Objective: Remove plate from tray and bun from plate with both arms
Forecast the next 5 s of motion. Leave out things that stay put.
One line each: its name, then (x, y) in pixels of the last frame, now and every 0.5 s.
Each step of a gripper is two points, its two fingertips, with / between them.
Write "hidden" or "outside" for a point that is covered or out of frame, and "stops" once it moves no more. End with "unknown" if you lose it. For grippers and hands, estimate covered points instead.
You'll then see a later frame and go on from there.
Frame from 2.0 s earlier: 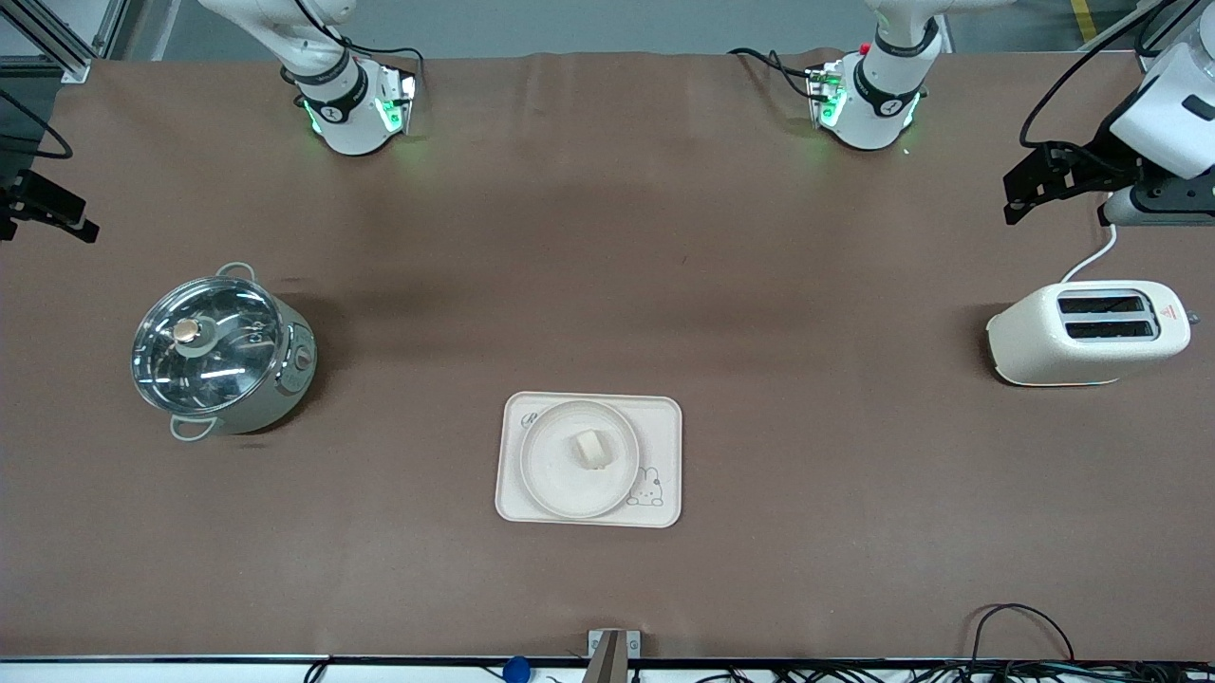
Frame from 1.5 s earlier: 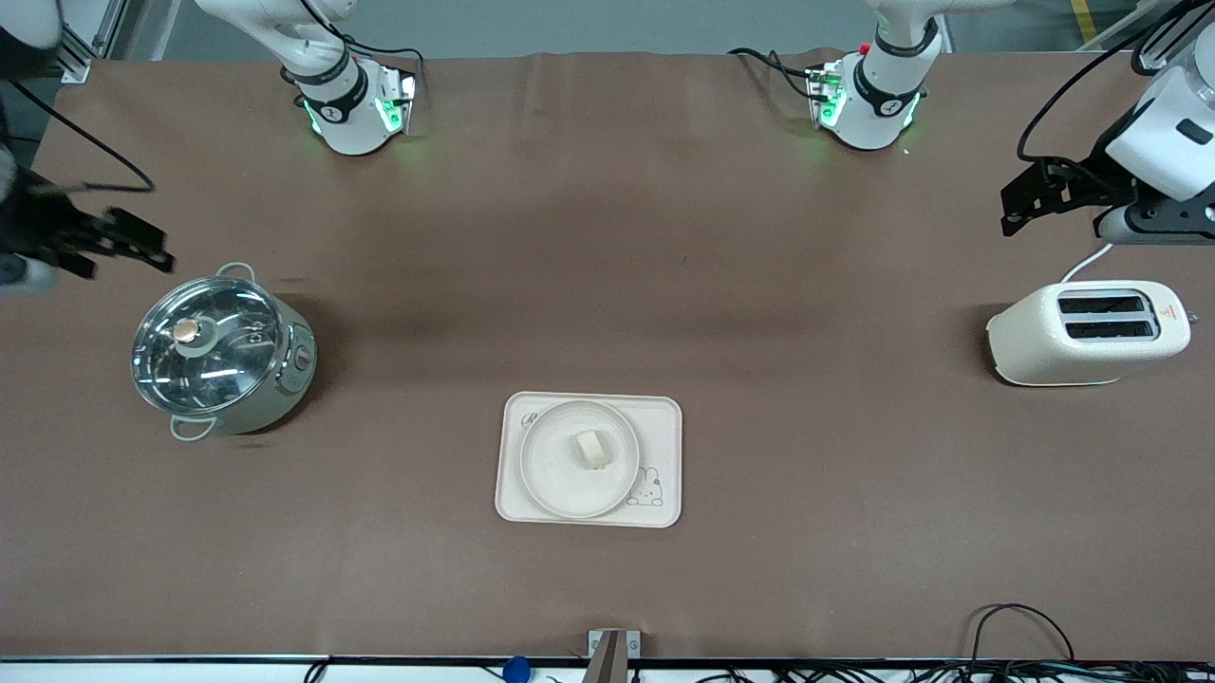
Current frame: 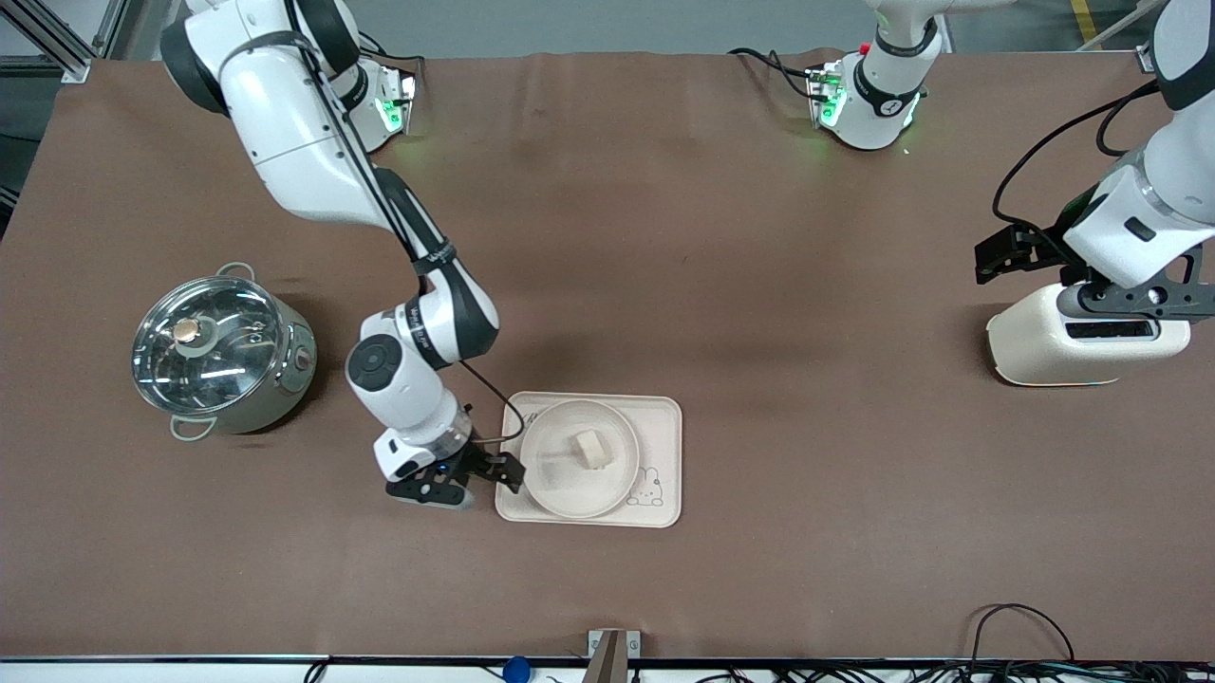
round white plate: (579, 457) (579, 457) (579, 457) (579, 467) (583, 467) (588, 442) (596, 348) (598, 319) stops
small white bun: (592, 450) (592, 450) (592, 450) (592, 457) (596, 460) (603, 440) (609, 346) (611, 315) (611, 315) (611, 315) hidden
robot's left gripper: (981, 278)/(1058, 280) (974, 287)/(1051, 289) (972, 292)/(1048, 294) (970, 296)/(1045, 298) (968, 297)/(1043, 299) (960, 297)/(1034, 300) (915, 297)/(986, 291) (826, 309)/(890, 291) (729, 331)/(783, 304) (645, 338)/(687, 304) (604, 327)/(629, 286)
robot's right gripper: (468, 484)/(517, 490) (486, 487)/(530, 488) (501, 478)/(541, 477) (522, 481)/(528, 481) (524, 483)/(527, 483) (532, 444)/(535, 444) (541, 355)/(544, 355) (544, 328)/(549, 327) (514, 344)/(552, 340) (474, 361)/(523, 363) (360, 369)/(417, 375)

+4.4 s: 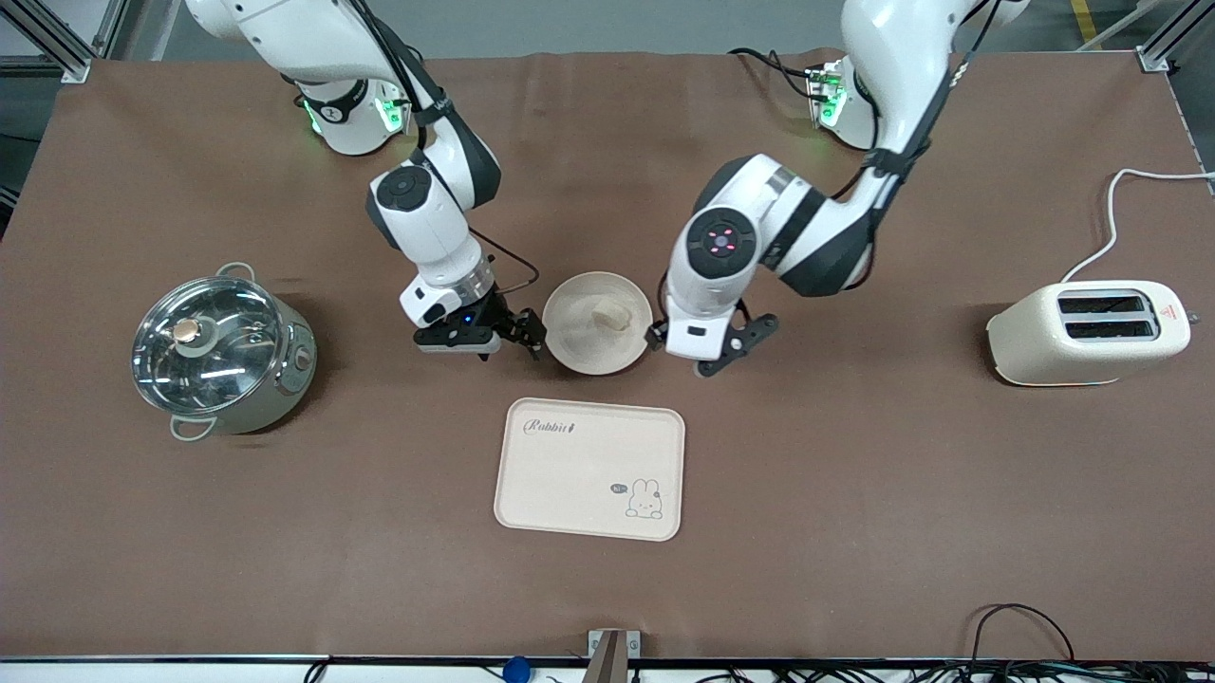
small white bun: (611, 315) hidden hidden hidden hidden hidden hidden (866, 398) stops
robot's left gripper: (663, 338)/(707, 306) (610, 329)/(639, 289) (596, 326)/(616, 285) (599, 331)/(614, 293) (602, 326)/(611, 303) (619, 344)/(626, 328) (752, 391)/(763, 372) (847, 408)/(860, 391) (860, 410)/(873, 392) (855, 424)/(885, 389) (911, 426)/(960, 394)
robot's right gripper: (487, 358)/(535, 358) (402, 365)/(457, 372) (198, 363)/(265, 361) (103, 316)/(177, 315) (68, 248)/(146, 249) (56, 235)/(129, 235) (57, 230)/(128, 230) (61, 224)/(132, 224) stops

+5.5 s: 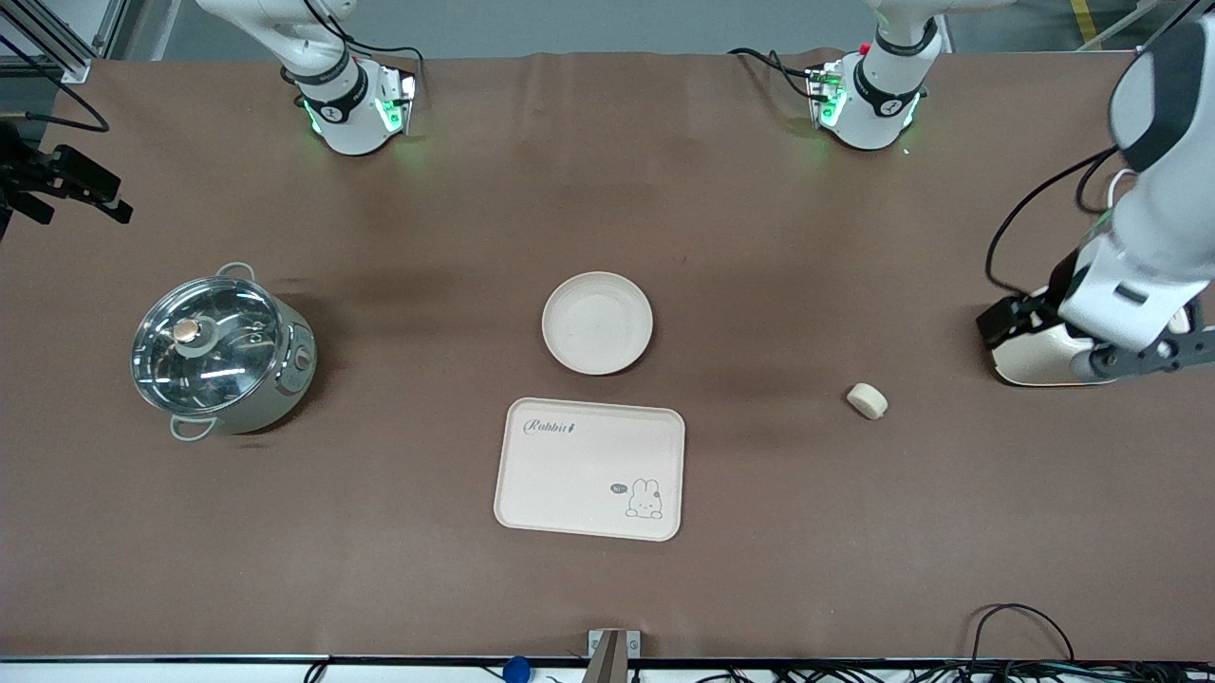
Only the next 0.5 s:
robot's left gripper: (989, 344)/(1066, 331) (1007, 256)/(1091, 253)

